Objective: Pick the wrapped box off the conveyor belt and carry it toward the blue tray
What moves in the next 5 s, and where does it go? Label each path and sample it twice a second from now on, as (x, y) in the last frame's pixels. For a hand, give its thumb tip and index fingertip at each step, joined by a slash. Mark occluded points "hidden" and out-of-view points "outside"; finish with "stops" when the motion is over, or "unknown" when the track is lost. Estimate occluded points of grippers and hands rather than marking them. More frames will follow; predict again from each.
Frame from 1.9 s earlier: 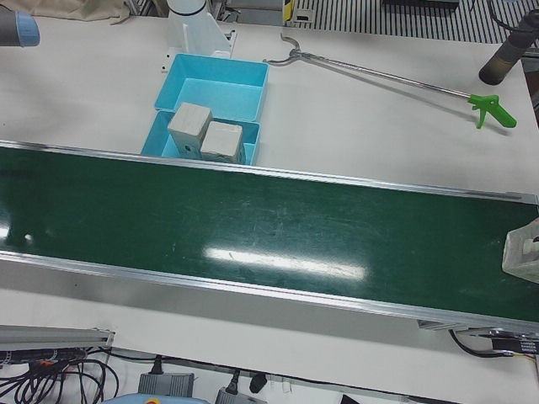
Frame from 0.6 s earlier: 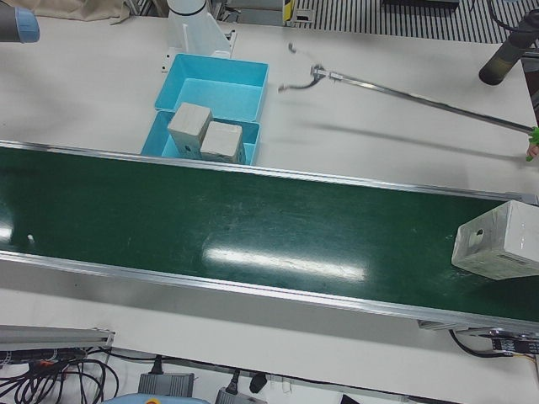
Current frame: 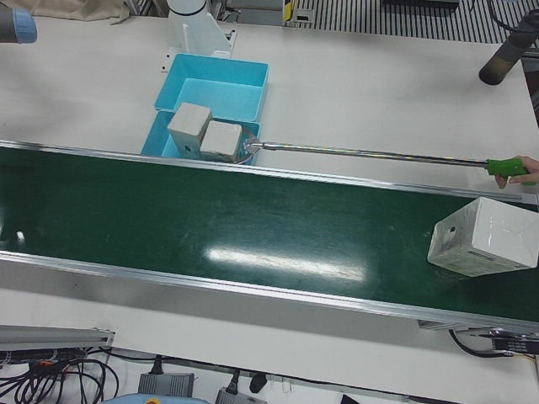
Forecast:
large white wrapped box: (484, 237) (463, 235) (442, 232) (420, 230) (398, 228) (378, 225) (357, 222) (335, 220) (313, 217) (291, 215) (270, 212)
reacher tool with green handle: (385, 156) (470, 116) (472, 112) (452, 118) (433, 123) (450, 95) (449, 73) (408, 74) stops
white wrapped box: (222, 146) (332, 91) (372, 88) (395, 98) (418, 108) (423, 110) stops
white wrapped box: (193, 134) (193, 134) (214, 127) (240, 119) (266, 111) (386, 145) (477, 174) (487, 183) (487, 183) (487, 183) (473, 174)
human hand on the right: (510, 180)/(500, 184) outside outside outside outside outside outside (489, 152)/(476, 147) (484, 165)/(462, 163) (478, 177)/(449, 178) (474, 163)/(455, 158)

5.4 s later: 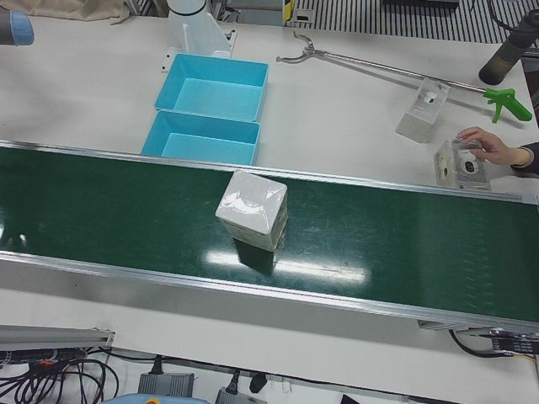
large white wrapped box: (253, 210) (230, 208) (208, 206) (189, 203) (170, 201) (151, 199) (132, 197) (114, 194) (94, 192) (75, 190) (57, 188)
white wrapped box: (461, 167) (473, 150) (484, 134) (483, 142) (477, 157) (464, 177) (449, 181) (431, 174) (461, 171) (485, 168) (487, 167)
human hand on the right: (471, 151)/(461, 141) (483, 151)/(463, 146) (495, 151)/(465, 150) (494, 151)/(459, 162) (488, 154)/(452, 174) (475, 170)/(452, 171) (476, 179)/(455, 163) (485, 184)/(461, 151) (506, 178)/(492, 151) (521, 173)/(517, 152) (518, 174)/(513, 156)

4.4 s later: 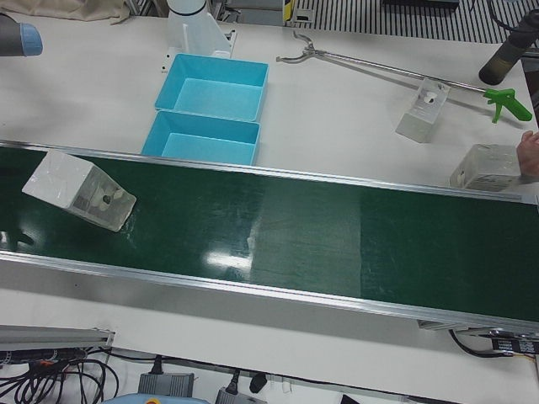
large white wrapped box: (78, 190) (61, 188) (43, 186) (30, 185) (18, 184) (12, 186) (7, 188) (3, 188) (3, 177) (43, 141) (93, 99)
white wrapped box: (485, 168) (487, 167) (488, 166) (481, 167) (473, 167) (471, 157) (470, 144) (473, 136) (490, 146) (487, 148) (478, 149)
human hand on the right: (522, 173)/(518, 151) (518, 174)/(514, 155) (515, 175)/(510, 158) (498, 181)/(491, 163) (482, 187)/(472, 168) (483, 175)/(471, 167) (489, 158)/(474, 164) (497, 146)/(481, 155) (513, 156)/(509, 125) (506, 159)/(506, 126) (494, 159)/(495, 134)

